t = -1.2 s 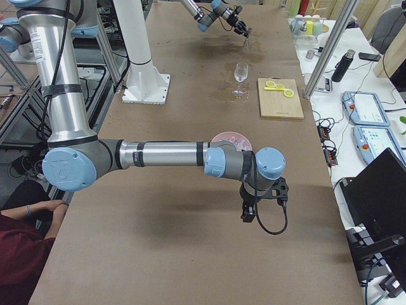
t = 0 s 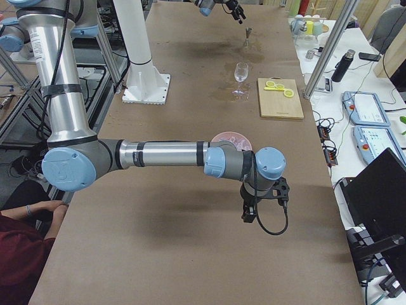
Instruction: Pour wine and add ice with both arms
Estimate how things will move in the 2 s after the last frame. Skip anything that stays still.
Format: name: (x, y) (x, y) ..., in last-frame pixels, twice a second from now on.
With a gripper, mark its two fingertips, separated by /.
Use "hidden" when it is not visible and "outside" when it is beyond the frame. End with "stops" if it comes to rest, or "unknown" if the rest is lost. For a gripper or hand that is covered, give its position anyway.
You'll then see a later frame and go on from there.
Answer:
robot's left gripper: (241, 17)/(238, 22) (243, 2)/(241, 6) outside outside outside

